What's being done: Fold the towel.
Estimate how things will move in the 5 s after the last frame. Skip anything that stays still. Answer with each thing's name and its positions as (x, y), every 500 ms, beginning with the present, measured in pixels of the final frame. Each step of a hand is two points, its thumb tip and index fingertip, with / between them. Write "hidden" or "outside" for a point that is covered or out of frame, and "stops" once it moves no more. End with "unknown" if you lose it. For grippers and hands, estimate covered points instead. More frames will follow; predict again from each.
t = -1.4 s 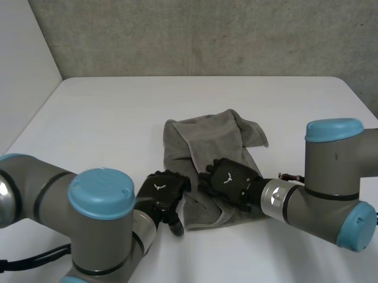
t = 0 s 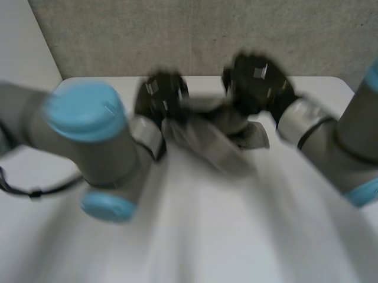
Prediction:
gray towel: (213, 130) (183, 172) (178, 183) (178, 182) (184, 169) (178, 169) (178, 169) (187, 128) (189, 124) (191, 152) (193, 152)
left hand: (181, 121)/(185, 106) (161, 144)/(167, 127) (152, 204)/(167, 154) (161, 217)/(163, 174) (144, 184)/(139, 162) (120, 186)/(118, 162) (119, 177)/(120, 161) (107, 106)/(109, 89) (100, 135)/(109, 118) (96, 166)/(104, 150) (95, 169)/(103, 152)
right hand: (237, 110)/(227, 90) (236, 153)/(221, 128) (243, 179)/(218, 145) (239, 176)/(220, 153) (240, 168)/(223, 146) (241, 166)/(226, 146) (249, 173)/(234, 153) (254, 88)/(241, 70) (278, 132)/(263, 110) (281, 189)/(262, 165) (296, 196)/(271, 167)

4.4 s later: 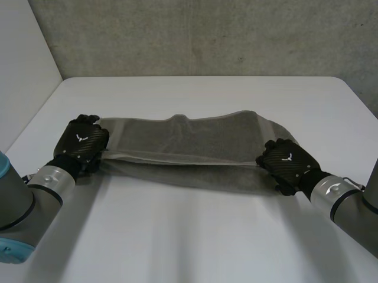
gray towel: (191, 152) (192, 152) (193, 151) (194, 151) (194, 152) (194, 152) (194, 152) (194, 138) (195, 122) (197, 133) (198, 139)
left hand: (96, 165)/(104, 150) (95, 169)/(103, 152) (95, 170)/(103, 153) (95, 170)/(103, 153) (95, 170)/(103, 153) (95, 171)/(103, 153) (95, 171)/(103, 154) (96, 144)/(104, 128) (98, 111)/(105, 96) (96, 131)/(105, 115) (93, 134)/(103, 116)
right hand: (278, 187)/(260, 165) (293, 195)/(269, 167) (301, 187)/(279, 167) (304, 180)/(285, 164) (304, 183)/(278, 162) (294, 183)/(267, 162) (277, 179)/(254, 162) (277, 141)/(260, 126) (288, 98)/(278, 84) (302, 129)/(291, 113) (313, 136)/(302, 118)

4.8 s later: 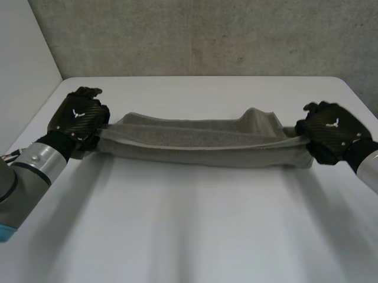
gray towel: (198, 140) (198, 137) (194, 75) (191, 105) (198, 143) (202, 151) stops
left hand: (94, 143)/(105, 126) (90, 119)/(100, 102) (79, 29)/(88, 19) (85, 91)/(93, 77) (86, 142)/(94, 125) (99, 141)/(108, 125) (112, 135)/(120, 121) (114, 135)/(122, 109) (103, 140)/(111, 96) (95, 160)/(102, 112) (103, 176)/(110, 127)
right hand: (310, 148)/(299, 131) (318, 117)/(306, 98) (320, 28)/(310, 18) (303, 90)/(292, 74) (322, 131)/(309, 112) (310, 128)/(297, 113) (295, 128)/(284, 114) (297, 137)/(284, 111) (311, 156)/(292, 112) (319, 183)/(300, 143) (312, 182)/(302, 160)

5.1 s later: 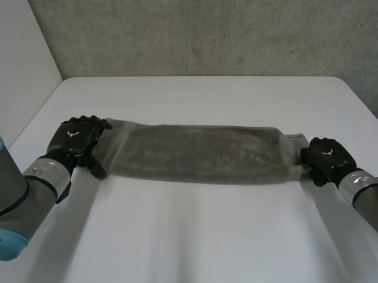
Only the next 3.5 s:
gray towel: (201, 153) (252, 160) (229, 164) (221, 166) (221, 166) (220, 165) (216, 166) (216, 166)
left hand: (103, 177)/(111, 128) (101, 176)/(108, 127) (101, 177)/(108, 128) (135, 156)/(148, 104) (167, 164)/(180, 114) (183, 173)/(191, 128) (165, 178)/(170, 135) (164, 176)/(170, 129)
right hand: (314, 177)/(303, 160) outside (175, 169)/(159, 147) (242, 169)/(217, 124) (269, 186)/(247, 144) (280, 204)/(264, 169) (285, 195)/(269, 173) (284, 189)/(273, 172)

